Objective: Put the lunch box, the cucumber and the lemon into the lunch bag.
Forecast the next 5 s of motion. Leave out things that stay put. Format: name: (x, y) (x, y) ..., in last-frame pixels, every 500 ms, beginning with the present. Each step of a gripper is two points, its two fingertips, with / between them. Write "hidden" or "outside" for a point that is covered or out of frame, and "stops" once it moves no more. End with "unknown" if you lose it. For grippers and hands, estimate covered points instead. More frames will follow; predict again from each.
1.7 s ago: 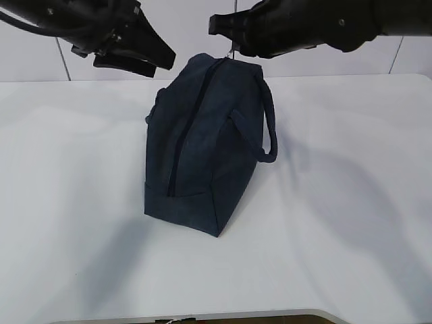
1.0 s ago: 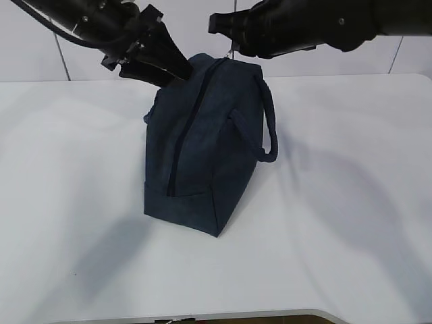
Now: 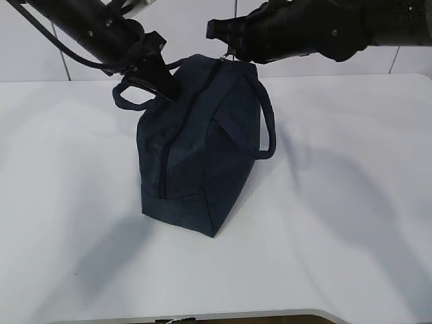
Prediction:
dark blue lunch bag: (199, 143) (200, 142) (200, 141) (200, 142) (200, 142) (200, 142) (195, 148) (187, 150) (179, 150) (176, 151) (174, 153)
robot's left gripper: (179, 98)/(179, 98) (182, 99)/(183, 99) (180, 98)/(180, 98) (176, 101)/(183, 101) (175, 76)/(190, 74) (195, 81)/(209, 76) (205, 90)/(205, 90) (197, 97)/(197, 97) (191, 89)/(191, 89) stops
robot's right gripper: (235, 48)/(235, 48) (241, 38)/(241, 38) (242, 53)/(242, 53) (243, 54)/(243, 54) (243, 54)/(244, 55) (244, 55)/(244, 55) (243, 55)/(244, 56) (245, 65)/(245, 65) (249, 81)/(250, 81) (249, 85)/(250, 85) (251, 92)/(251, 92)

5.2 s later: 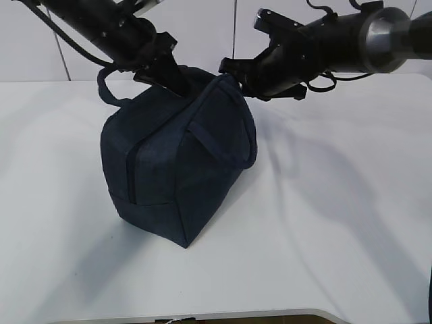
dark blue lunch bag: (173, 153) (170, 154) (168, 155) (165, 157) stops
robot's left gripper: (190, 91)/(190, 91) (188, 92)/(188, 92) (188, 92)/(188, 92) (177, 97)/(178, 97) (161, 87)/(175, 84) (125, 49)/(143, 47) (75, 17)/(94, 15) outside outside stops
robot's right gripper: (249, 92)/(250, 93) (248, 91)/(263, 95) (246, 64)/(265, 69) (262, 52)/(283, 51) (276, 39)/(298, 36) (274, 16)/(297, 14) (323, 16)/(350, 12) outside outside outside outside

